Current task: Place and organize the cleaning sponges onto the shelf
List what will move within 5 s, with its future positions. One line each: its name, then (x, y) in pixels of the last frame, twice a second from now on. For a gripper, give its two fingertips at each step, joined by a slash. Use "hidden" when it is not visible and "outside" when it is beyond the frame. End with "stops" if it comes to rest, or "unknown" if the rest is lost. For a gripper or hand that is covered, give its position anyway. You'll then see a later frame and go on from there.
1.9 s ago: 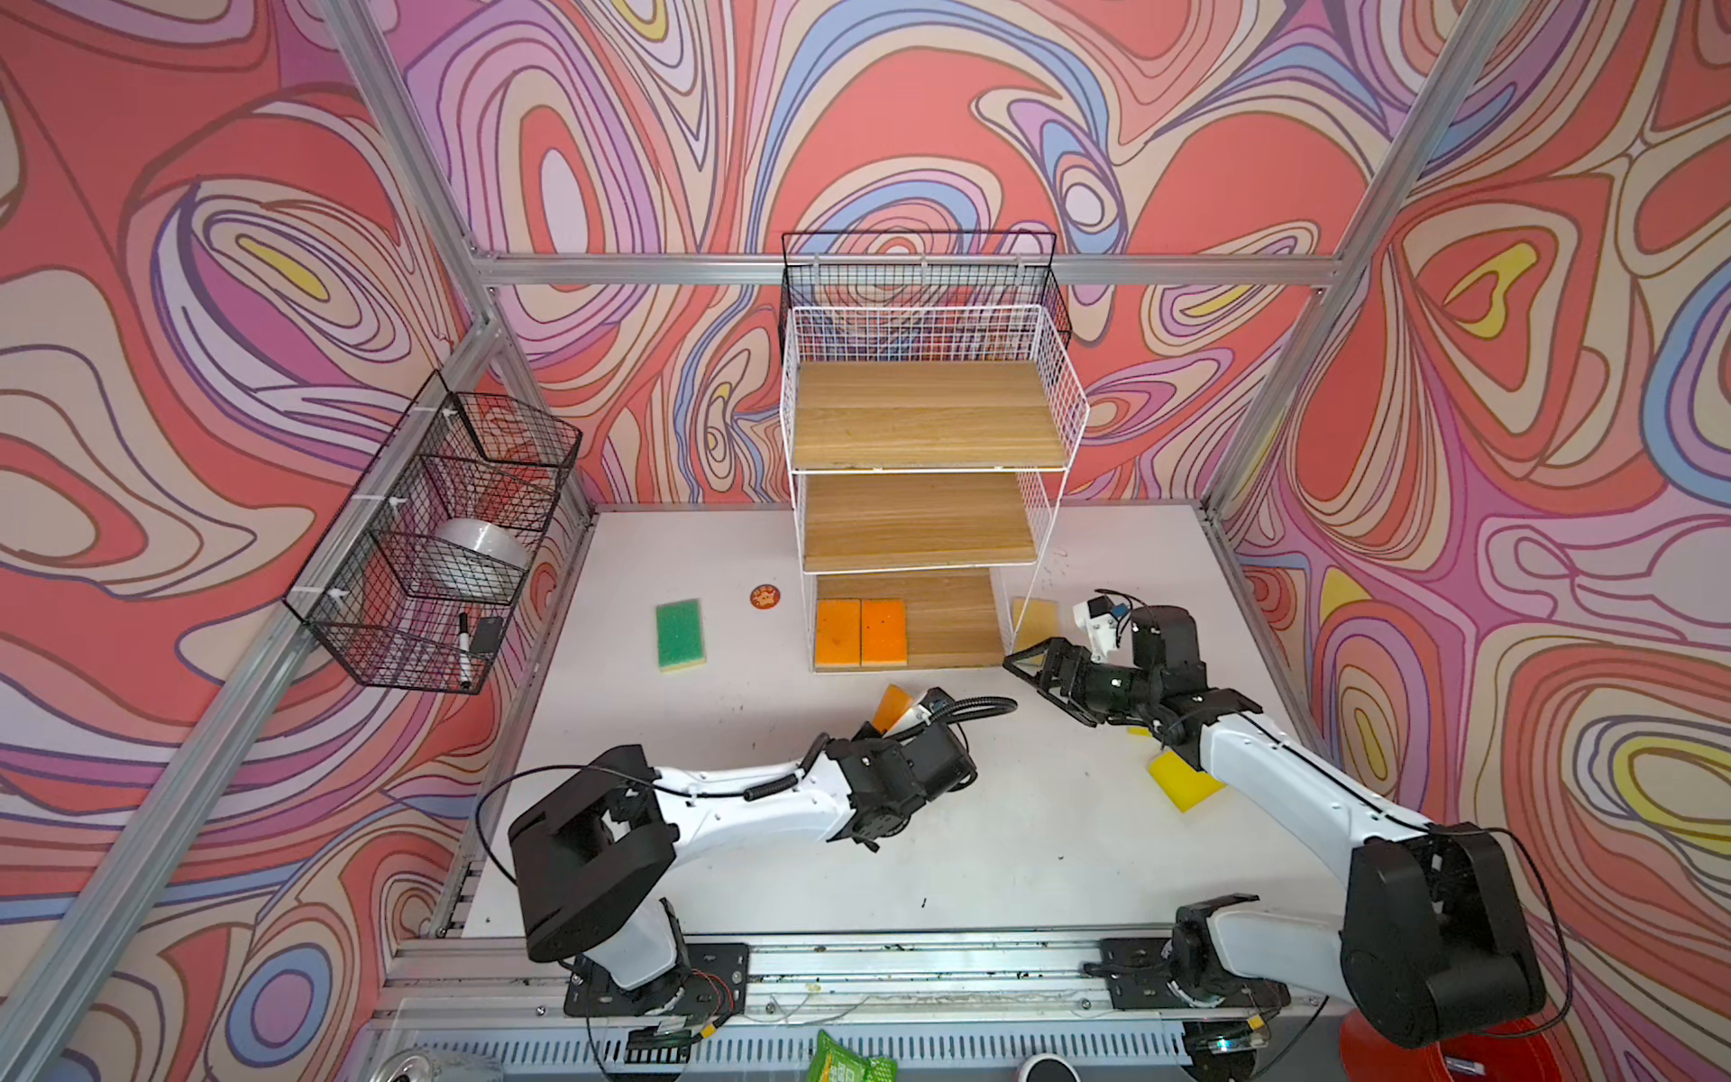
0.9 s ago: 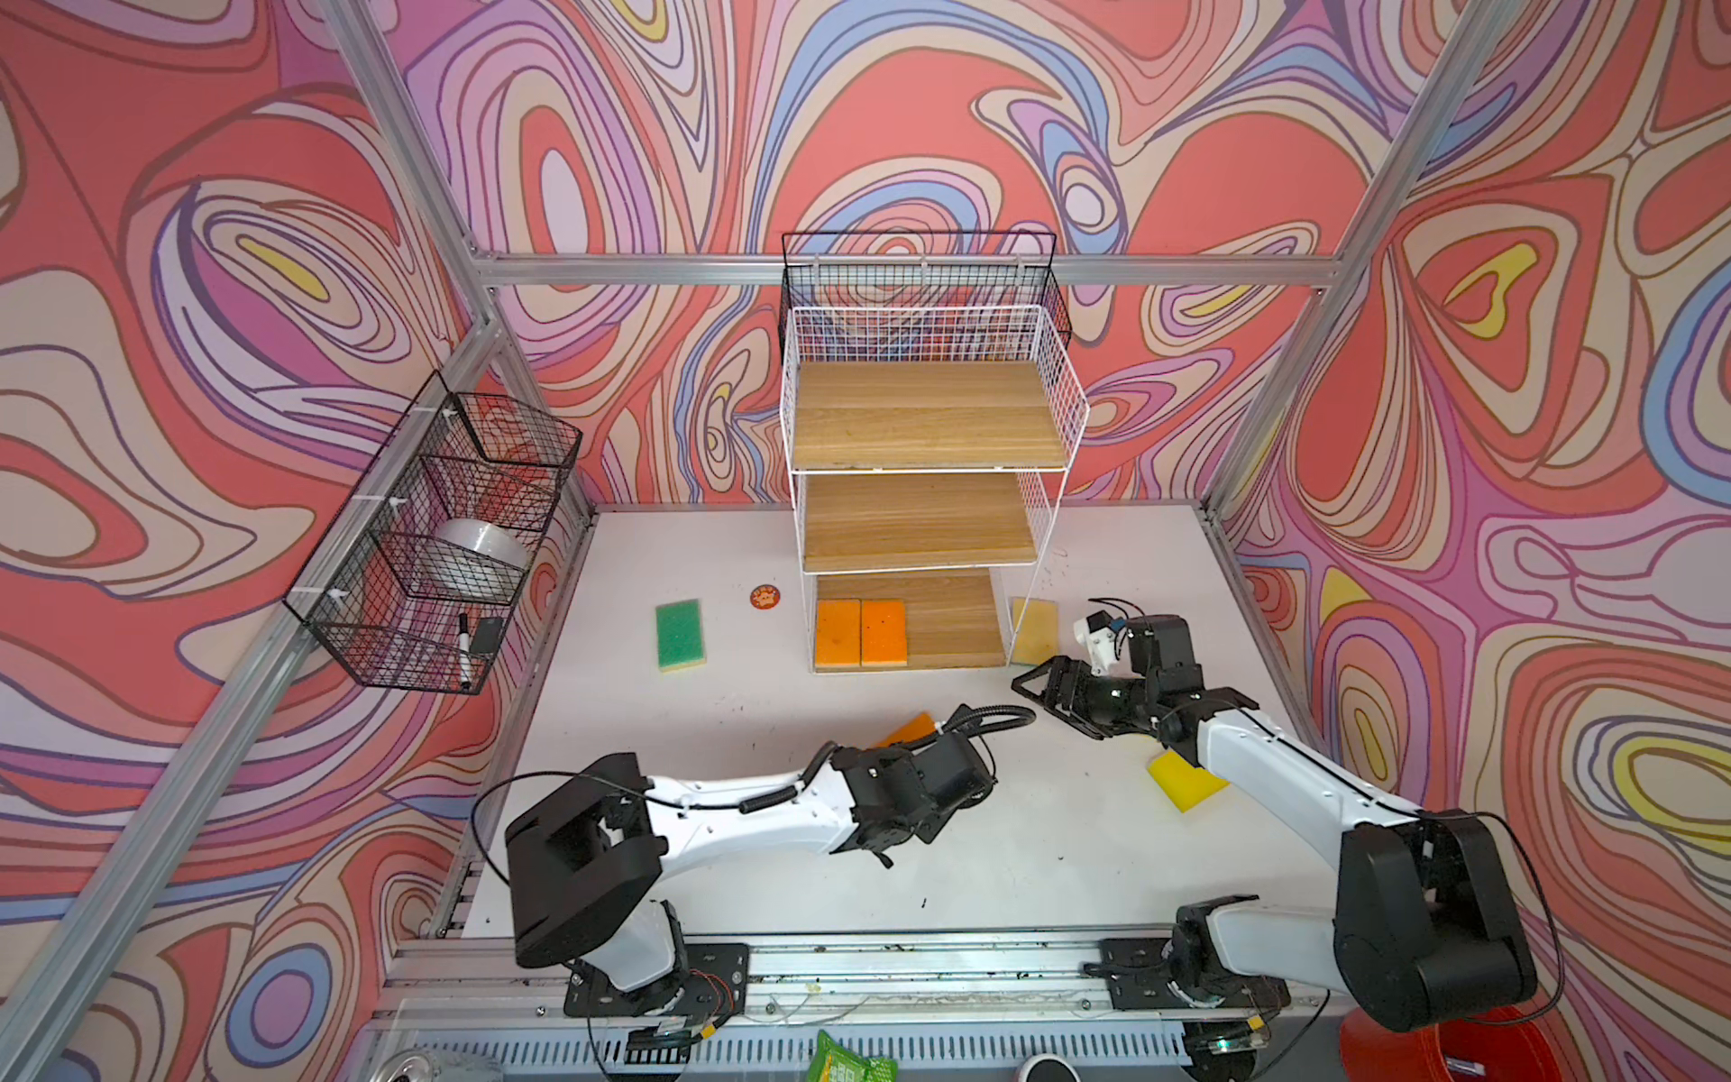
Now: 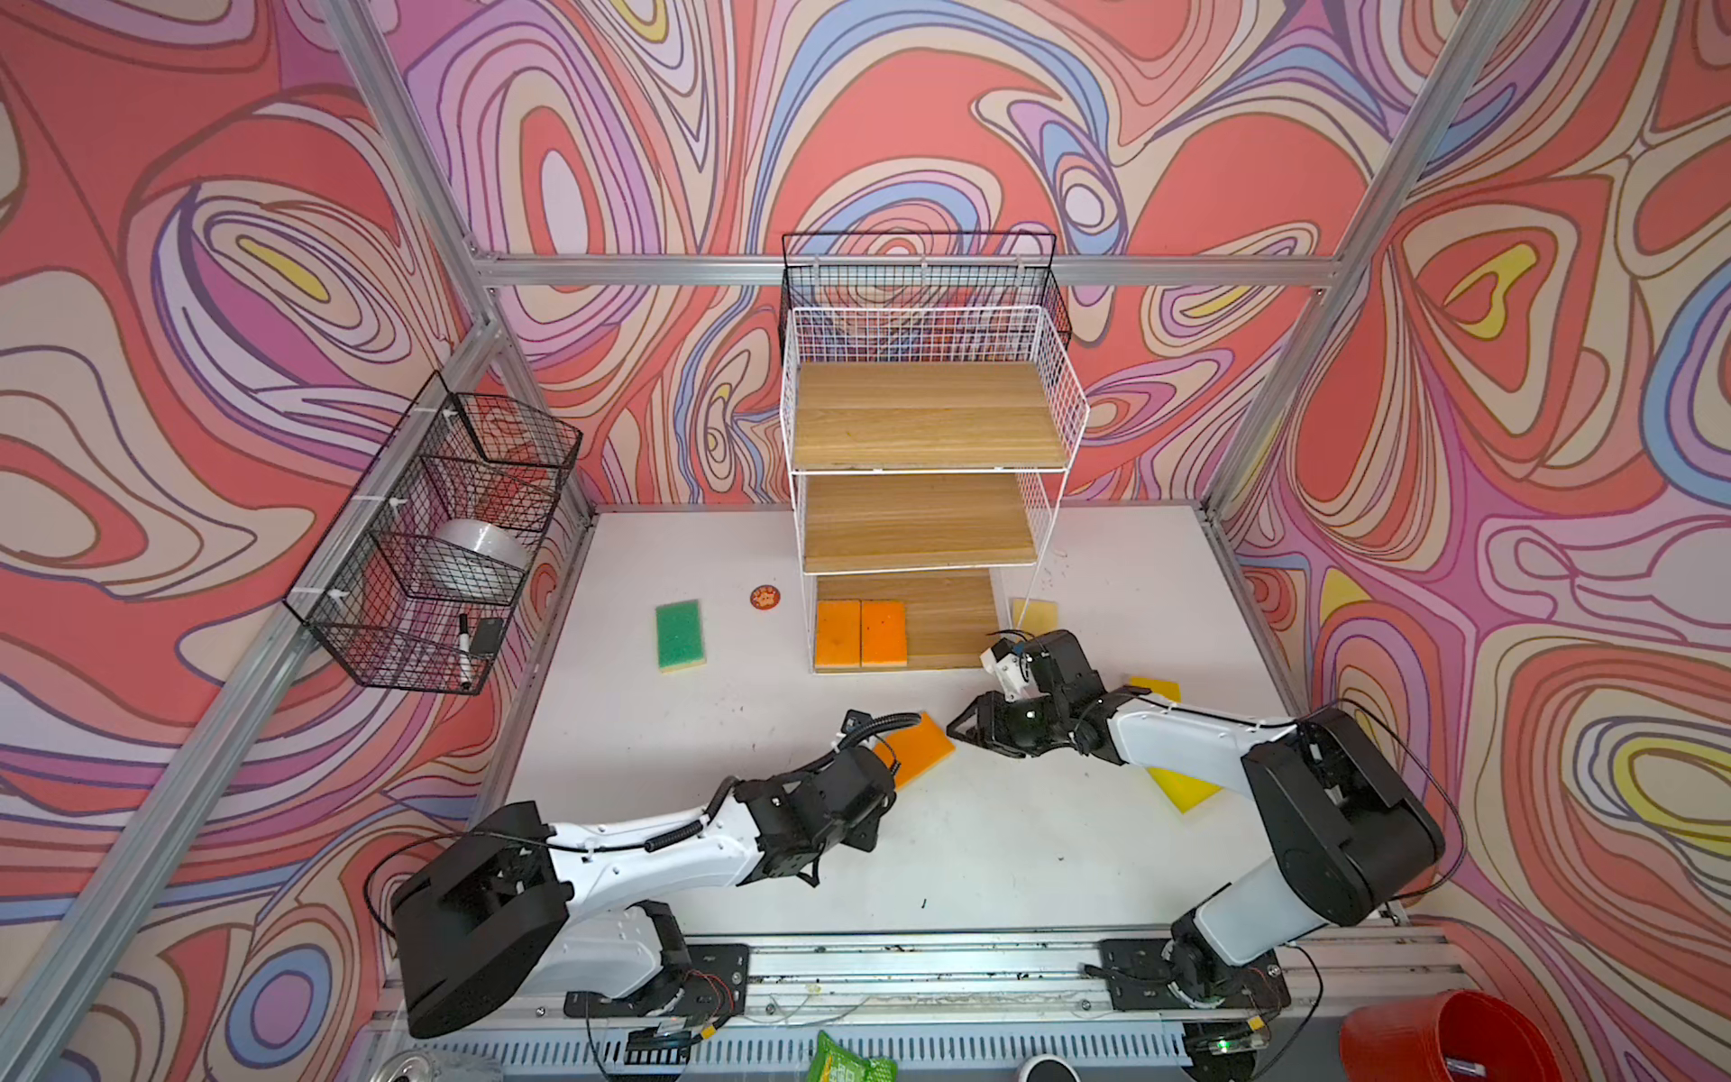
orange sponge: (912, 752) (906, 752) (898, 750) (889, 748) (882, 747) (882, 748) (882, 749) (884, 749) (900, 740) (934, 691) (940, 658)
robot's left gripper: (850, 791)/(881, 800) (836, 801)/(868, 810) (824, 798)/(857, 802) (801, 784)/(835, 783) (787, 787)/(822, 785) stops
robot's right gripper: (948, 731)/(964, 737) (933, 733)/(956, 740) (925, 762)/(947, 766) (881, 793)/(901, 794) (874, 763)/(894, 763) (910, 743)/(929, 743) (910, 761)/(928, 761) (914, 765)/(922, 766) (929, 762)/(929, 762) (959, 718)/(959, 718) (959, 688)/(959, 688)

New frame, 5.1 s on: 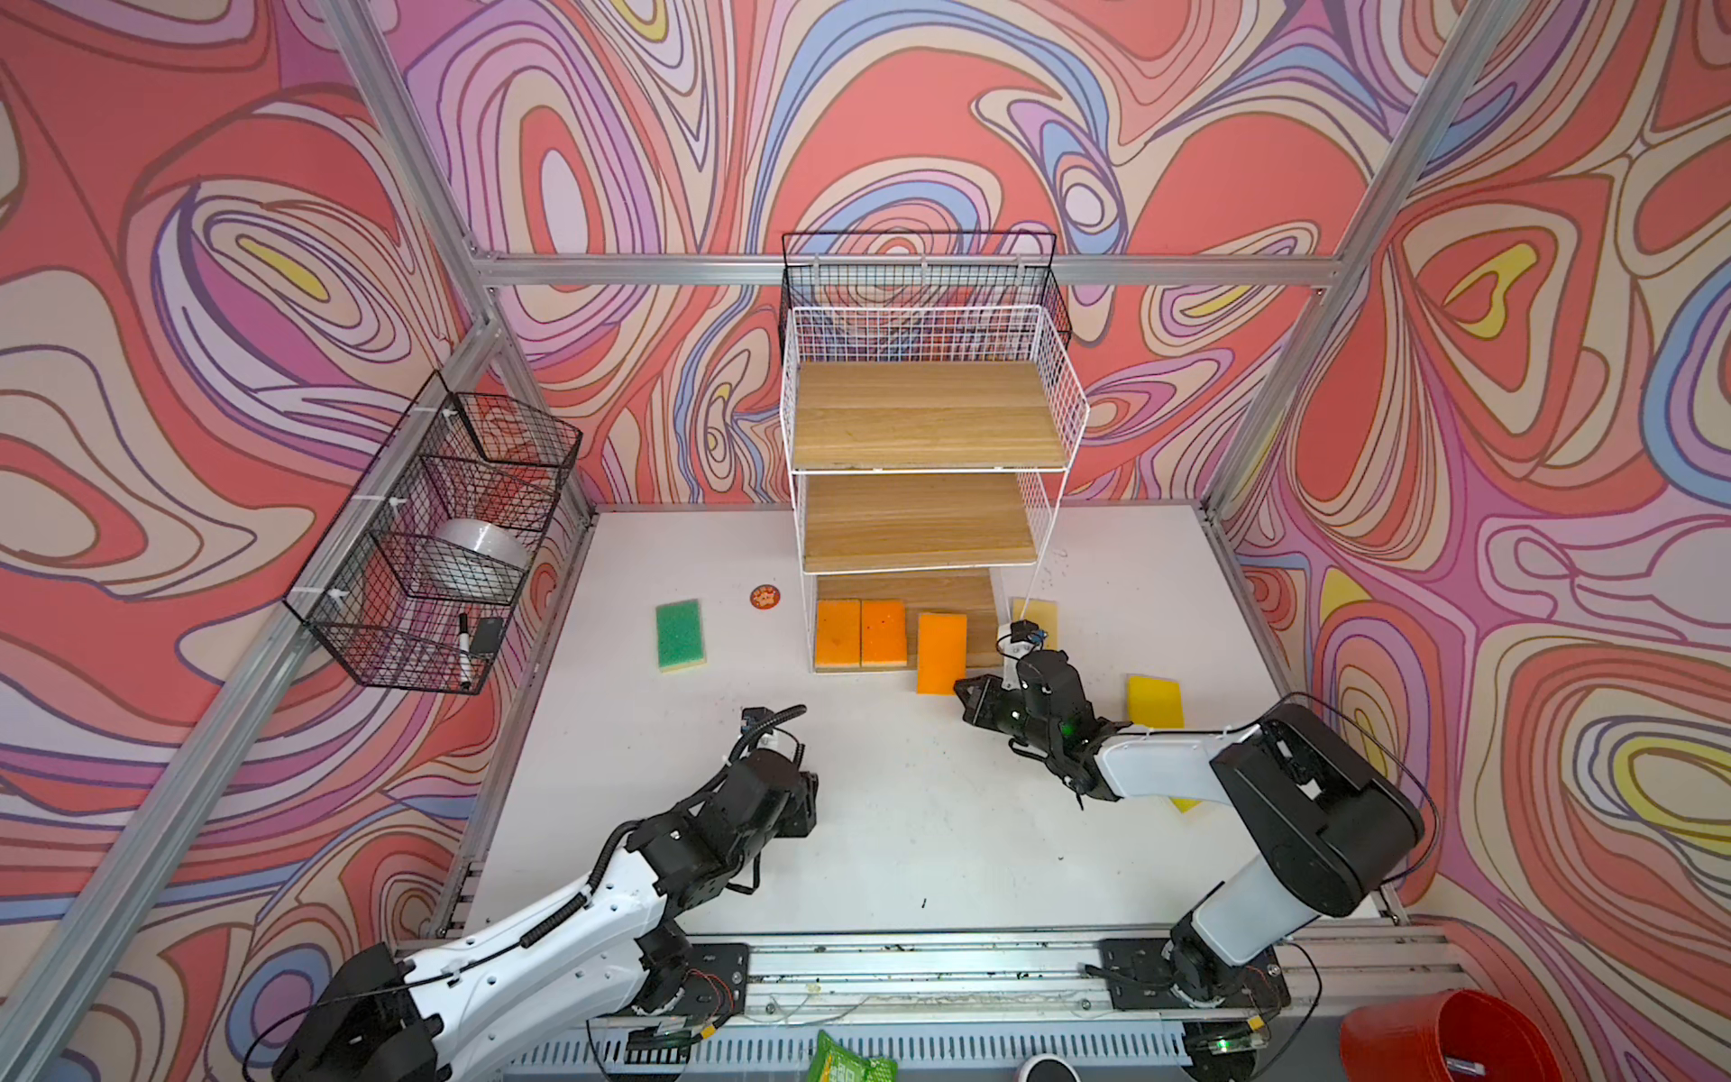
robot's left gripper: (781, 780)/(817, 779) (779, 783)/(815, 782) (779, 783)/(814, 783) (777, 785)/(813, 786) (774, 789)/(810, 790) (773, 790)/(810, 791) (769, 794)/(806, 795) (767, 796)/(804, 797) (766, 796)/(803, 797) (754, 787)/(801, 787) (705, 767)/(779, 758)
robot's right gripper: (957, 685)/(957, 685) (949, 670)/(949, 670) (946, 660)/(946, 660) (947, 658)/(947, 658) (938, 656)/(951, 658) (933, 654)/(956, 659) (926, 646)/(952, 651) (920, 641)/(946, 646) (921, 641)/(955, 647) (932, 643)/(968, 648) (944, 689)/(982, 690)

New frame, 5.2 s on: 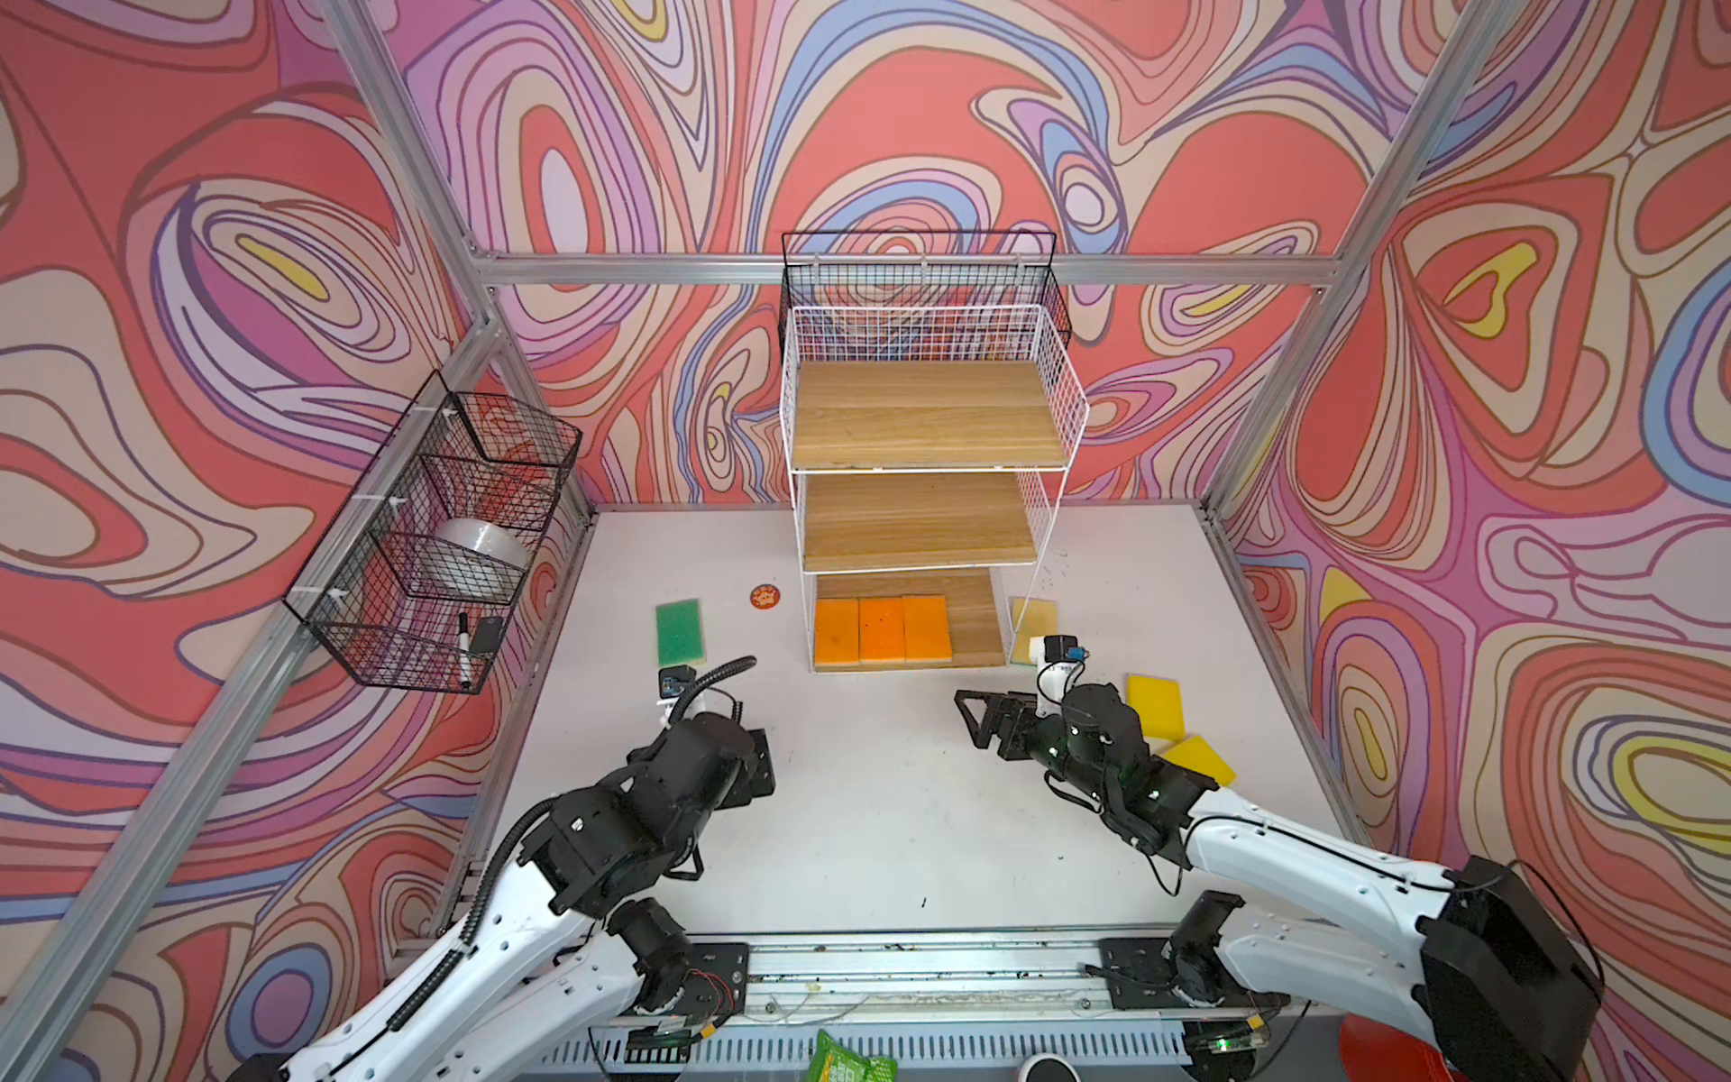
green and yellow sponge: (679, 633) hidden hidden (679, 633) (679, 633) (702, 639) (744, 675) (836, 790) stops
robot's left gripper: (682, 750)/(761, 737) (670, 695)/(742, 677) (662, 642)/(726, 630) (650, 630)/(711, 621) (661, 636)/(711, 628) (678, 638)/(709, 631) (731, 671)/(768, 664) (811, 784)/(855, 780) (819, 761)/(888, 754) (762, 762)/(828, 752) (753, 775)/(819, 770)
robot's right gripper: (957, 696)/(1004, 698) (983, 709)/(1033, 704) (982, 694)/(1033, 689) (977, 692)/(1026, 688) (977, 692)/(1026, 687) (979, 690)/(1028, 685) (977, 695)/(1023, 694) (971, 708)/(1014, 710) (972, 730)/(1010, 732) (873, 799)/(907, 797) (859, 808)/(886, 808)

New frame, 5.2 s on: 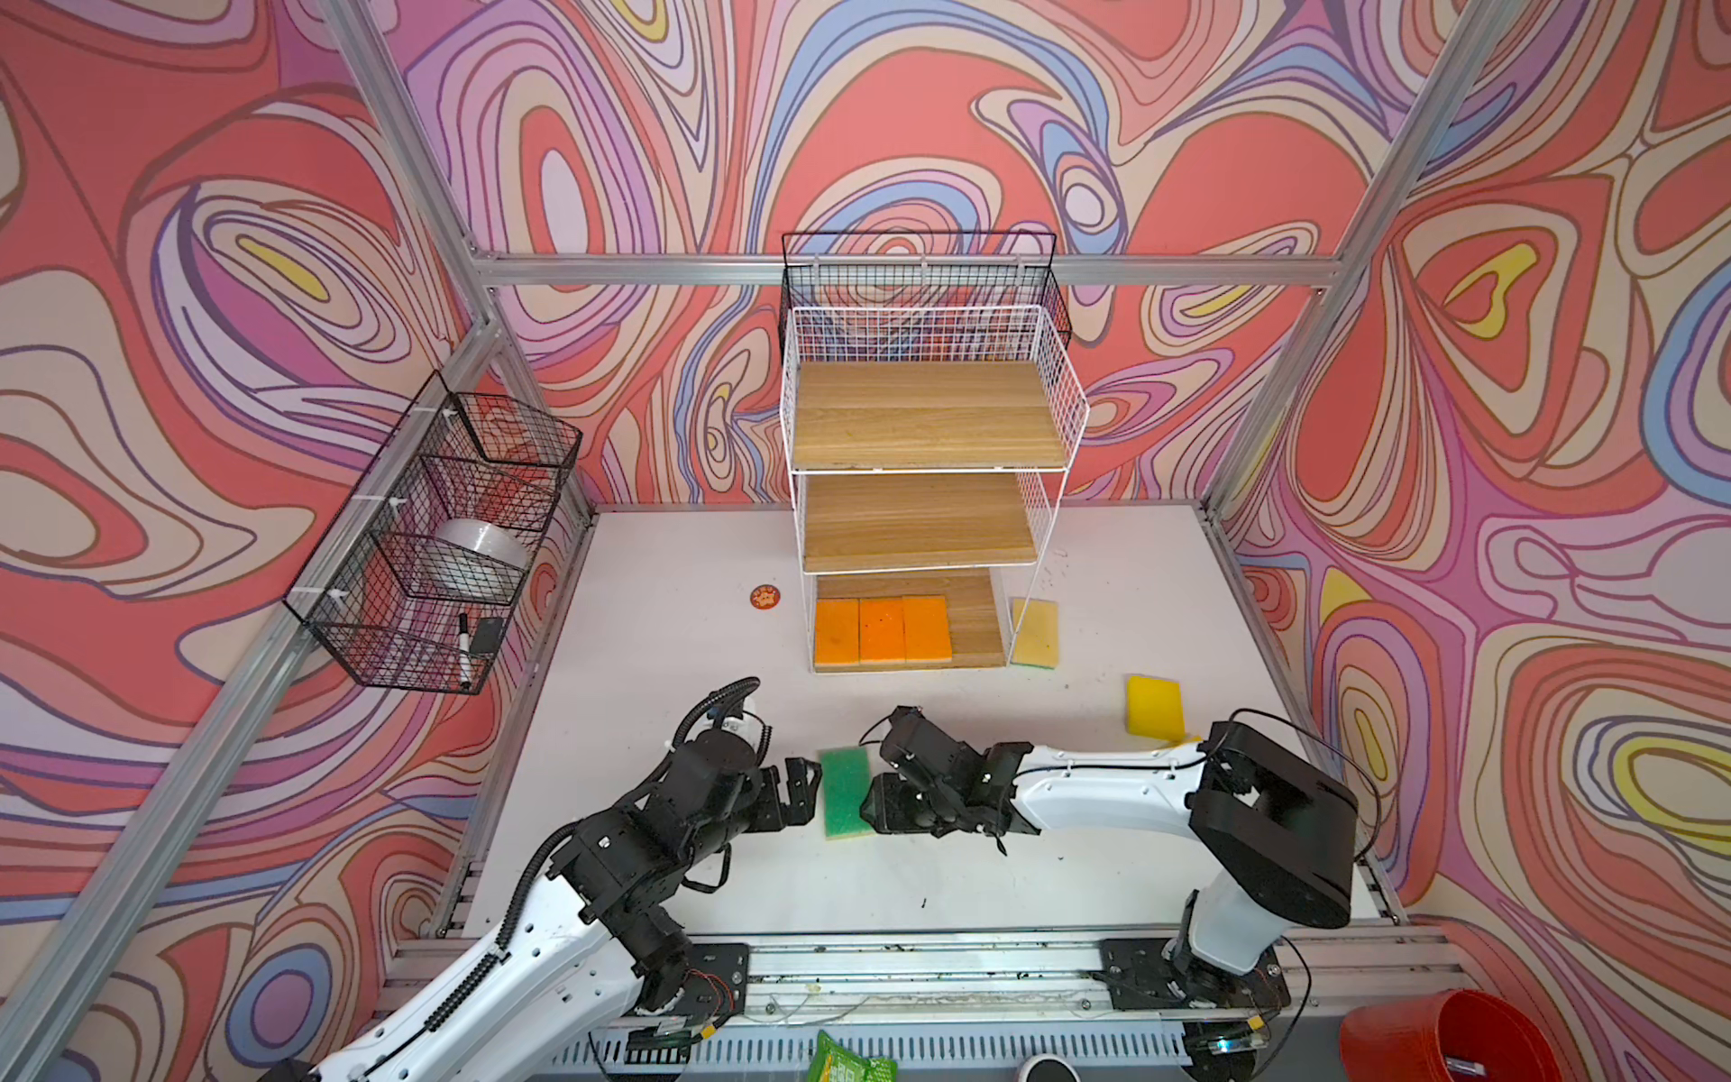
green and yellow sponge: (847, 793) (853, 775) (859, 758) (868, 692) (883, 596) (857, 552) (852, 536) (849, 519) (844, 525) stops
robot's left gripper: (753, 775)/(819, 769) (750, 776)/(816, 770) (741, 775)/(808, 769) (721, 745)/(794, 739) (716, 742)/(790, 736) (721, 759)/(793, 754) stops
robot's right gripper: (862, 812)/(887, 812) (869, 821)/(870, 821) (885, 795)/(885, 795) (904, 729)/(904, 729) (912, 637)/(912, 637) (878, 589)/(878, 589) (873, 571)/(873, 571) (871, 555)/(871, 555) (865, 558)/(865, 558) (855, 550)/(855, 550) (848, 547)/(858, 552)

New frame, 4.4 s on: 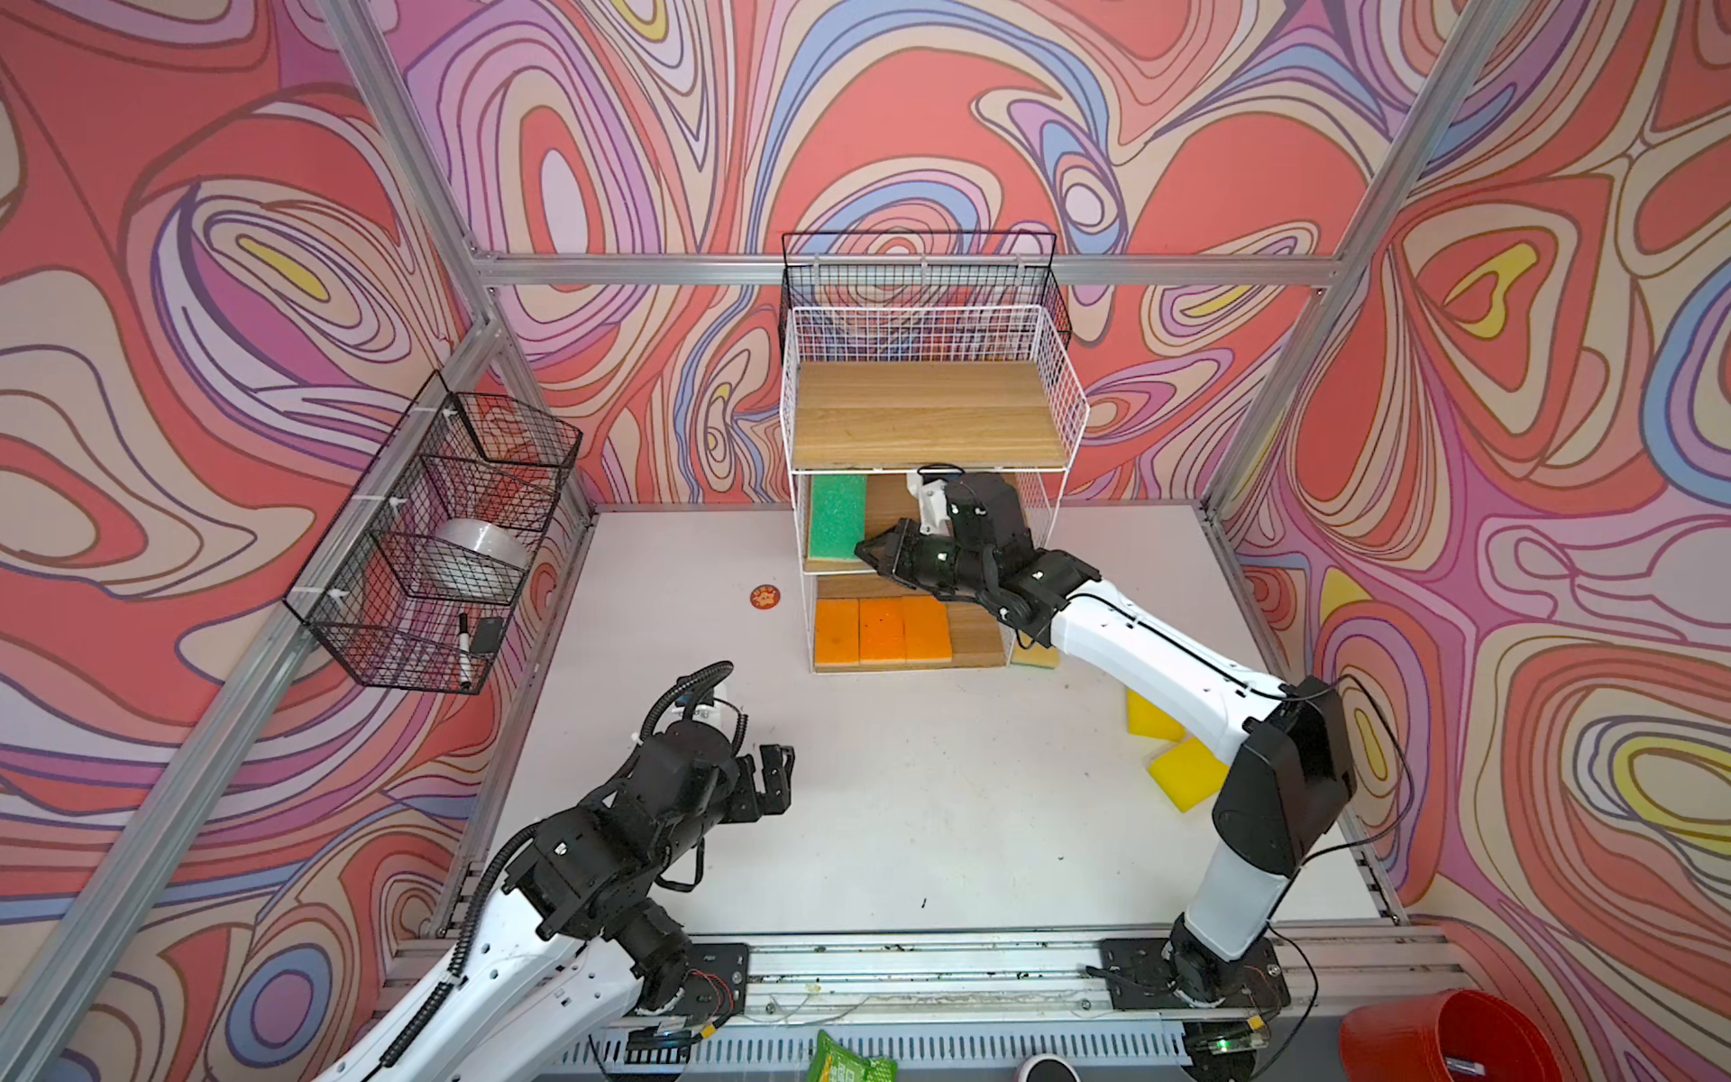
green and yellow sponge: (1036, 630) (1036, 630) (1036, 630) hidden (1036, 630) (1036, 630) (1036, 630) (1036, 629) (1047, 639) (1047, 682) (1020, 715)
robot's left gripper: (720, 758)/(792, 753) (720, 759)/(792, 753) (721, 759)/(793, 754) (733, 746)/(806, 747) (768, 763)/(838, 768) (780, 767)/(848, 770) (798, 759)/(863, 758) (832, 734)/(893, 732) (839, 726)/(898, 724) (874, 759)/(925, 761) (915, 758)/(965, 759)
robot's right gripper: (859, 547)/(859, 547) (850, 548)/(857, 551) (849, 546)/(870, 555) (880, 574)/(906, 585) (975, 700)/(1010, 707) (1062, 686)/(1090, 707) (1048, 642)/(1072, 657) (1046, 644)/(1061, 652) (1057, 660)/(1057, 660) (1070, 708)/(1070, 708) (1034, 738)/(1034, 738)

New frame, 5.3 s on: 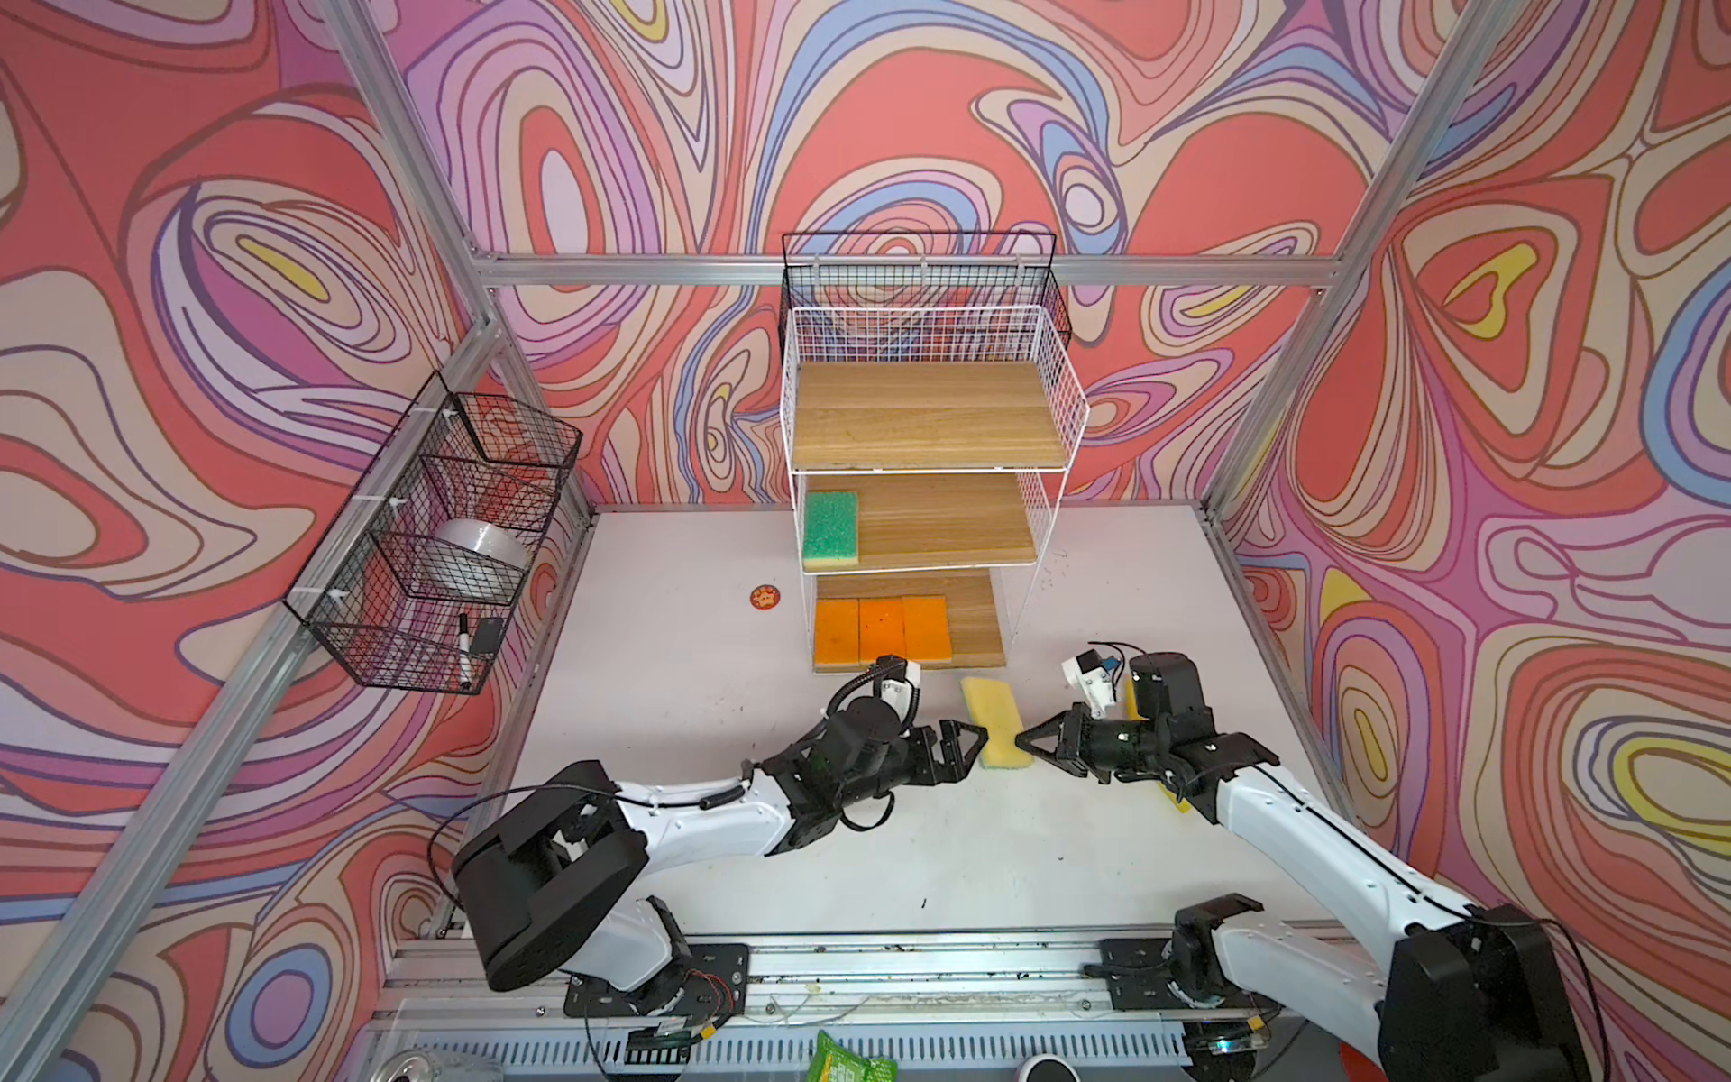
green and yellow sponge: (995, 722) (967, 725) (939, 727) hidden hidden hidden (903, 795) stops
robot's left gripper: (940, 737)/(987, 736) (969, 722)/(995, 721) (955, 726)/(964, 727) (875, 743)/(887, 750) (888, 763)/(918, 788) (902, 753)/(953, 781) (833, 788)/(859, 792) (841, 810)/(850, 811) (870, 820)/(875, 820) stops
robot's right gripper: (1017, 741)/(1017, 741) (1007, 734)/(1007, 734) (988, 711)/(1007, 727) (982, 686)/(1003, 702) (1022, 680)/(1048, 701) (1034, 690)/(1061, 708) (960, 769)/(987, 779) (928, 818)/(948, 825) (921, 828)/(940, 834) (932, 832)/(950, 838) (926, 827)/(937, 830)

